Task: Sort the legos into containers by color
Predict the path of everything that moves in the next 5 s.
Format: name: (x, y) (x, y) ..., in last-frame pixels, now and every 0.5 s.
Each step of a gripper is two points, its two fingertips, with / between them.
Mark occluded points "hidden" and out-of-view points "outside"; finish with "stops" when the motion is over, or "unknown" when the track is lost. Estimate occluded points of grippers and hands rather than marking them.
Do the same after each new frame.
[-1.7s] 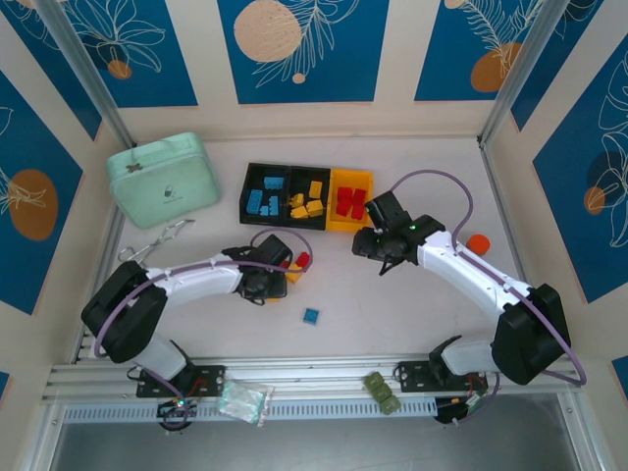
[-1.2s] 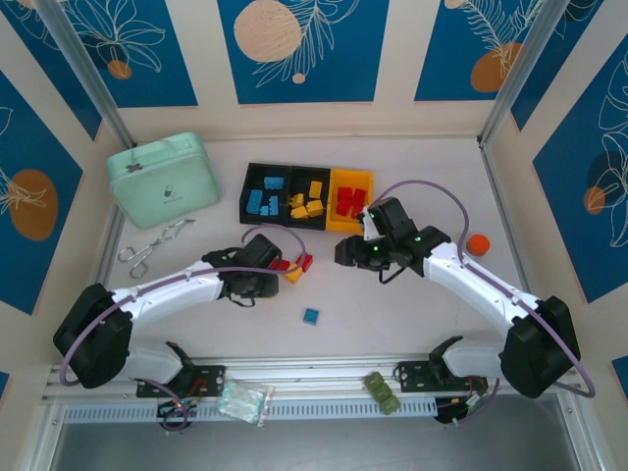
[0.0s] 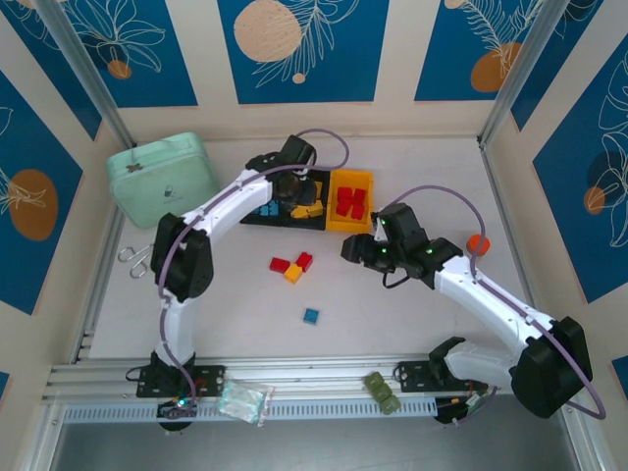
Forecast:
robot's left gripper: (300, 197)/(309, 198) (305, 183)/(316, 184) (298, 182)/(315, 184) (294, 184)/(312, 187) (289, 224)/(307, 229) (295, 250)/(316, 260) (296, 257)/(310, 265) (302, 254)/(310, 258) (325, 215)/(334, 218) (342, 191)/(351, 194) (347, 181)/(358, 183)
robot's right gripper: (346, 251)/(362, 256) (355, 255)/(371, 261) (359, 256)/(376, 263) (358, 259)/(375, 265) (353, 263)/(371, 268) (354, 276)/(372, 280) (355, 276)/(372, 280) (359, 273)/(376, 277) (371, 266)/(388, 273) (377, 251)/(395, 260) (382, 250)/(399, 259)

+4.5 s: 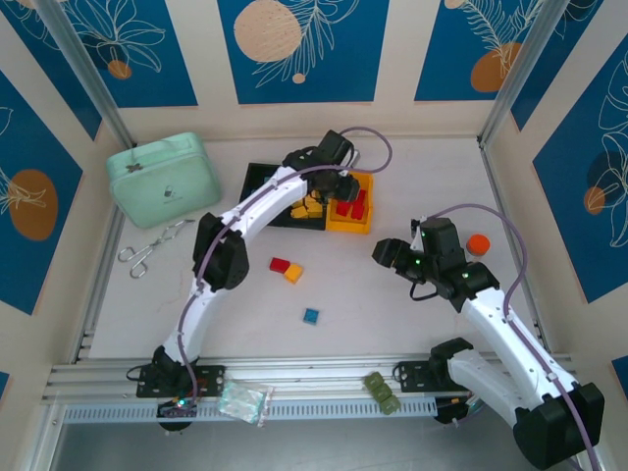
robot's left gripper: (342, 191)/(352, 193) (347, 181)/(358, 183) (347, 180)/(362, 183) (338, 189)/(355, 192) (294, 233)/(313, 238) (281, 286)/(301, 289) (297, 309)/(318, 314) (305, 313)/(315, 316) (294, 291)/(303, 293) (271, 227)/(280, 227) (262, 187)/(272, 188)
robot's right gripper: (378, 251)/(395, 260) (382, 250)/(399, 259) (385, 253)/(402, 263) (384, 256)/(401, 266) (356, 275)/(374, 279) (352, 282)/(371, 286) (375, 291)/(393, 300) (379, 295)/(397, 305) (362, 296)/(378, 303) (341, 274)/(357, 280) (322, 242)/(340, 247)

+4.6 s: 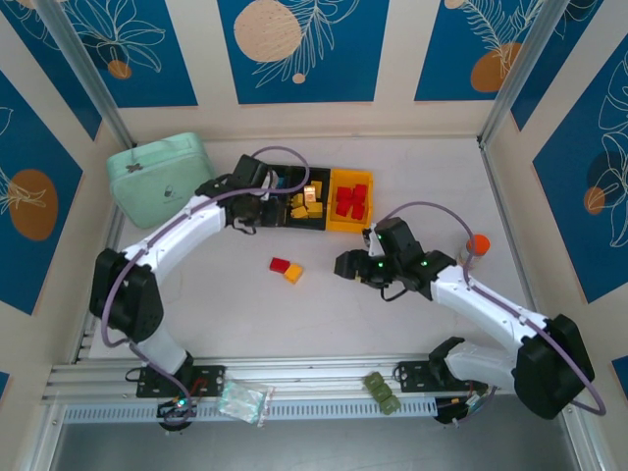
robot's left gripper: (269, 218)/(278, 218) (262, 184)/(272, 184) (265, 182)/(275, 182) (260, 185)/(276, 186) (247, 204)/(266, 203) (226, 277)/(251, 272) (225, 295)/(249, 287) (226, 294)/(250, 286) (238, 286)/(258, 278) (247, 263)/(267, 255) (249, 258)/(269, 250)
robot's right gripper: (337, 269)/(354, 274) (319, 240)/(337, 245) (321, 243)/(339, 248) (322, 244)/(340, 249) (316, 249)/(335, 249) (296, 264)/(313, 255) (287, 273)/(303, 261) (288, 276)/(298, 267) (296, 253)/(307, 246) (300, 203)/(313, 201) (300, 181)/(313, 180)

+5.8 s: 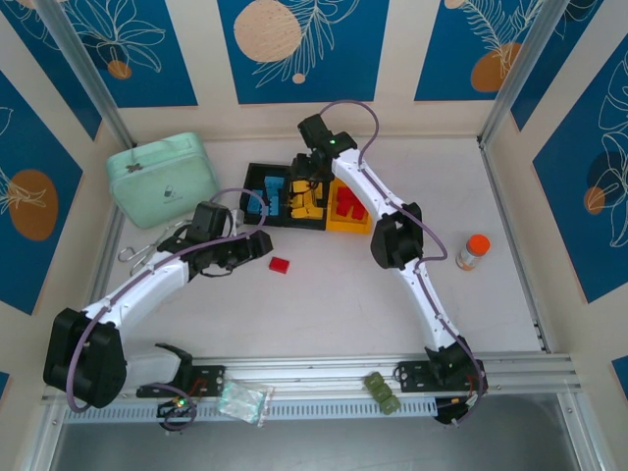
red lego brick: (280, 265) (280, 265) (280, 265) (280, 265) (280, 265) (286, 255) (306, 240) (336, 221) (348, 213) stops
robot's left gripper: (251, 256)/(271, 247) (252, 260)/(271, 252) (260, 258)/(285, 257) (269, 255)/(295, 260) (269, 260)/(290, 266) (274, 258)/(288, 262) (304, 226)/(317, 229) (333, 212)/(346, 215) (347, 207)/(360, 210) (347, 206)/(367, 210) (328, 201)/(356, 208)
robot's right gripper: (299, 176)/(316, 177) (303, 184)/(320, 184) (322, 216)/(342, 218) (340, 259)/(359, 262) (348, 270)/(366, 274) (349, 271)/(367, 276) (369, 264)/(386, 272) (379, 255)/(395, 266) stops

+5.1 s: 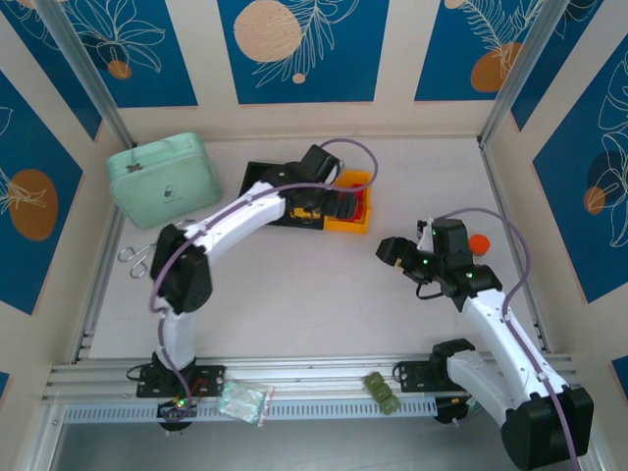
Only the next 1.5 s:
robot's left gripper: (321, 201)/(350, 208) (240, 225)/(275, 228) (170, 243)/(207, 239) (182, 232)/(216, 231)
robot's right gripper: (379, 251)/(399, 262) (363, 231)/(394, 239) (389, 219)/(425, 219) (407, 221)/(441, 222)

